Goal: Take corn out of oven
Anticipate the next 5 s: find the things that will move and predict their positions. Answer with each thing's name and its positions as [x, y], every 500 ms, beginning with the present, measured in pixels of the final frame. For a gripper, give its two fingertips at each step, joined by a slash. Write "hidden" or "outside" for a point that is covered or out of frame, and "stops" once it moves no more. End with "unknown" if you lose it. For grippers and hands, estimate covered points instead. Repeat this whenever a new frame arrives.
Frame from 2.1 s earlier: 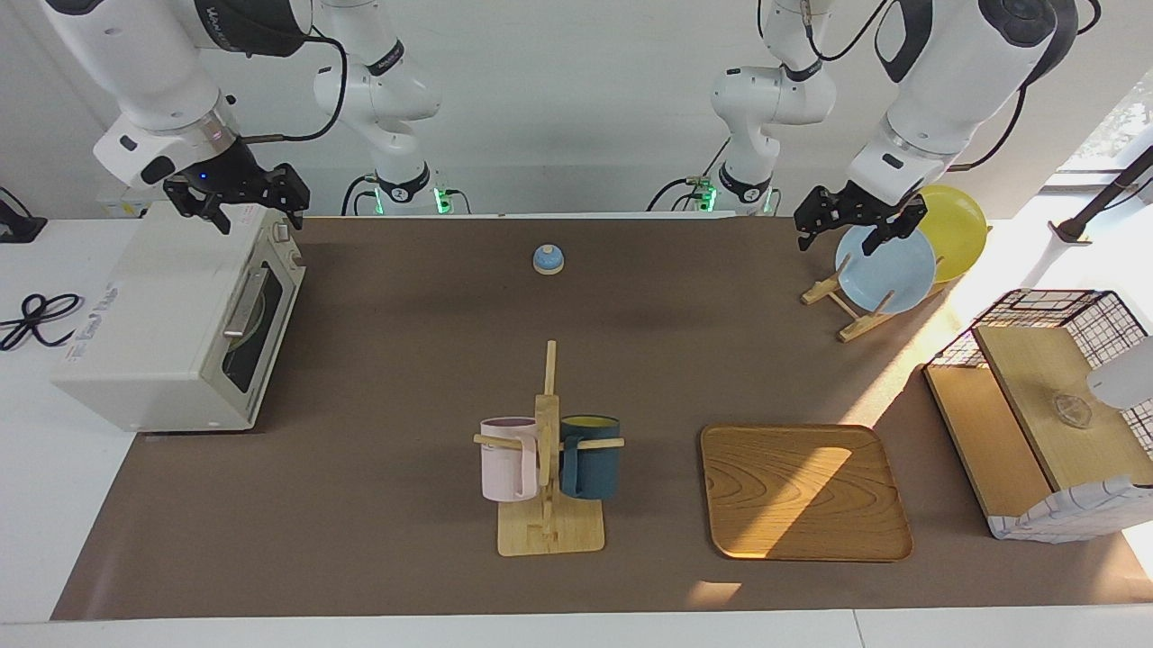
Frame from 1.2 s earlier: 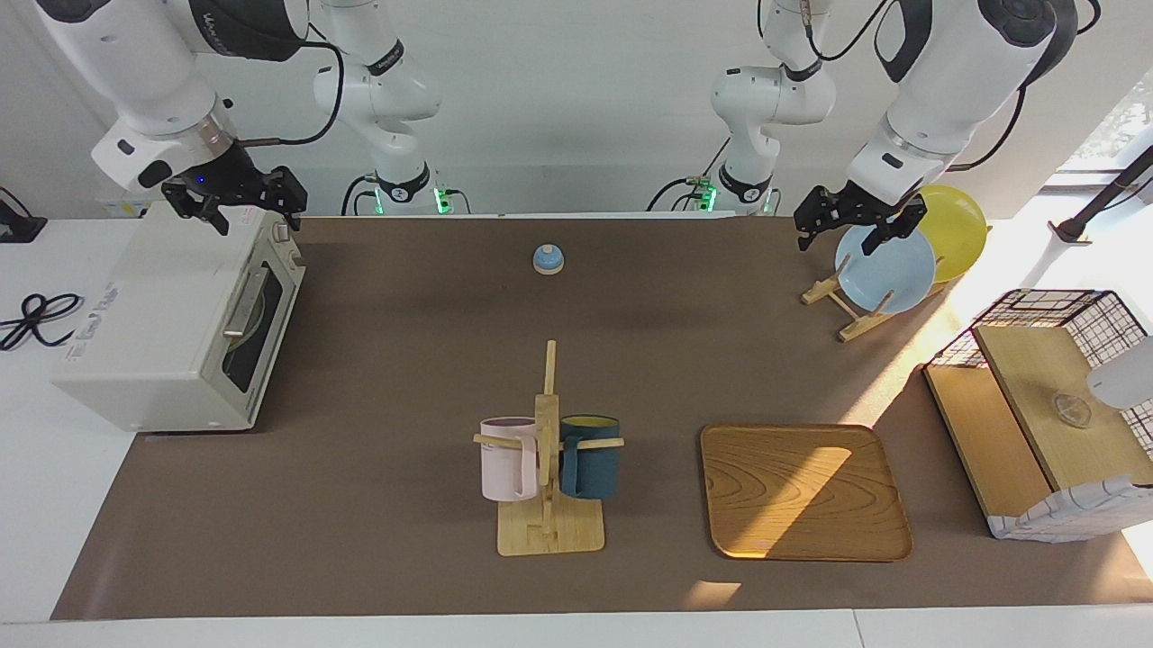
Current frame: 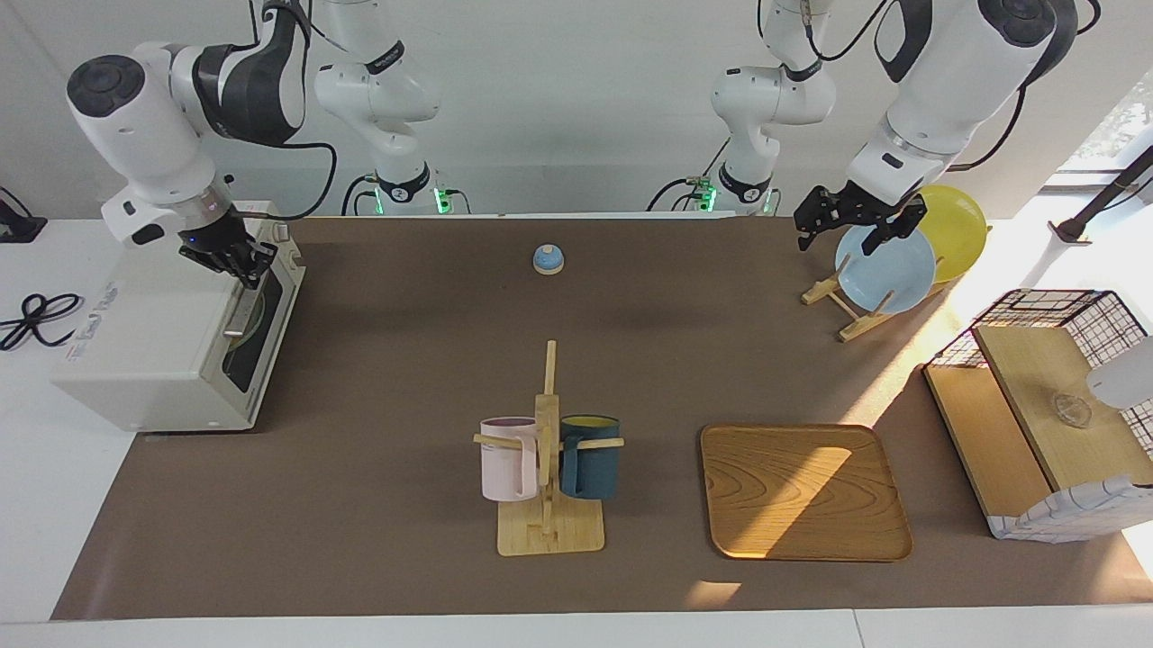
toaster oven door: [256, 337] [256, 337] [259, 335] [296, 340] [315, 351] stops
light green plate: hidden hidden [232, 319] [236, 320] [243, 323] [245, 324] [258, 324] [263, 324] [296, 330] [392, 333] [489, 332]
yellow corn cob: hidden hidden [234, 313] [248, 313] [263, 314] [267, 315] [271, 318] [272, 319] [297, 327] [387, 330] [479, 332]
robot's right gripper: [251, 290]/[252, 290] [251, 297]/[251, 297] [268, 301]/[268, 301] [341, 332]/[342, 332] [367, 362]/[368, 362] [374, 354]/[375, 354] [319, 324]/[350, 325] [306, 321]/[340, 321] [326, 320]/[330, 319] [429, 310]/[431, 310] [555, 333]/[557, 333]

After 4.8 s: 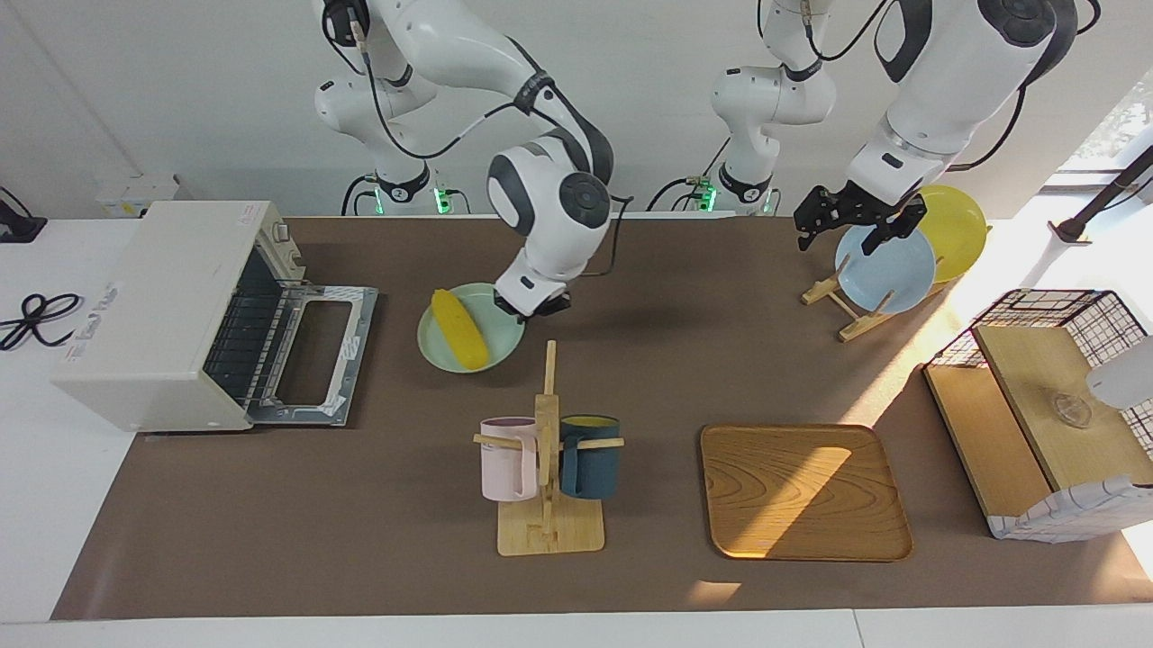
toaster oven door: [317, 355] [317, 355] [317, 355] [317, 355] [317, 355] [317, 355] [314, 351] [287, 340] [259, 335] stops
light green plate: [470, 329] [521, 335] [546, 339] stops
yellow corn cob: [459, 329] [511, 335] [541, 337] stops
robot's left gripper: [807, 246]/[866, 249] [807, 246]/[866, 249] [807, 246]/[866, 249] [807, 246]/[865, 249] [803, 244]/[862, 248] [748, 261]/[804, 258] [639, 282]/[686, 271] [546, 319]/[581, 298] [534, 348]/[558, 320] [534, 364]/[554, 332] [535, 366]/[555, 334]
robot's right gripper: [517, 320]/[518, 320] [581, 333]/[583, 333] [570, 333]/[593, 334] [480, 340]/[480, 340] [404, 349]/[404, 349] [373, 345]/[374, 345] [367, 342]/[367, 342] [314, 302]/[315, 302] [255, 278]/[256, 278] [263, 222]/[291, 221] [248, 230]/[315, 225]

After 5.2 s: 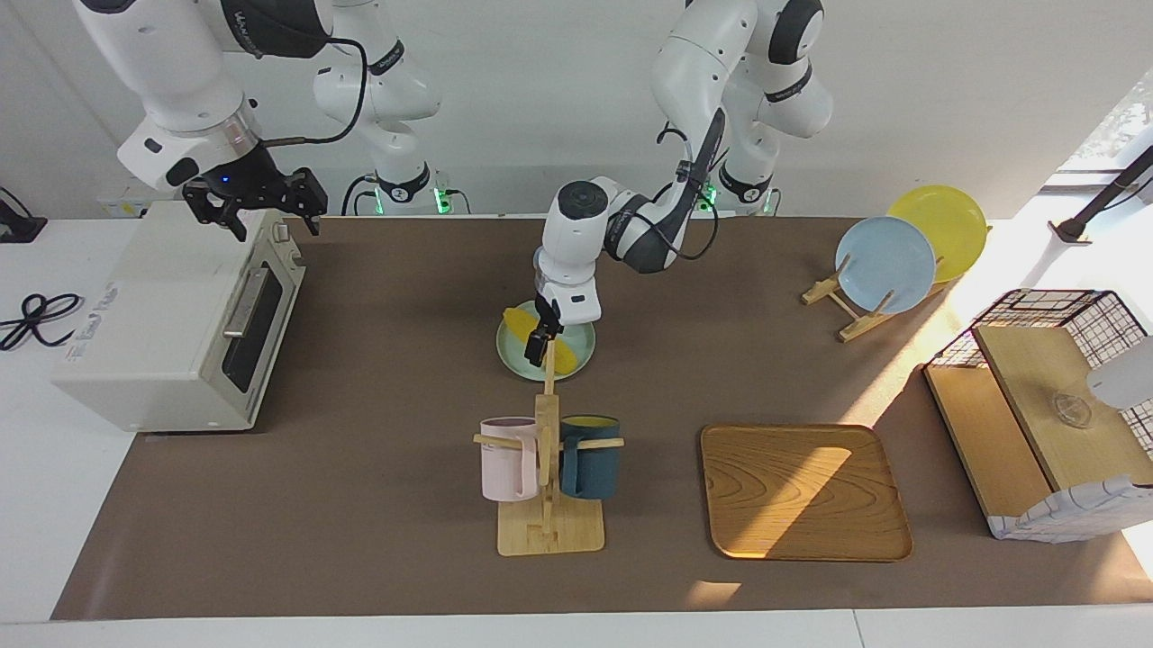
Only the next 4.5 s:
yellow corn cob: [541, 340] [539, 345] [573, 350] [665, 362] [757, 402] [778, 474] stops
robot's left gripper: [535, 366]/[555, 334] [540, 362]/[551, 344] [551, 363]/[563, 345] [658, 376]/[679, 362] [765, 433]/[792, 427] [769, 487]/[798, 486] [767, 488]/[799, 488] [799, 454]/[855, 453] [844, 325]/[906, 323] [827, 241]/[884, 239]

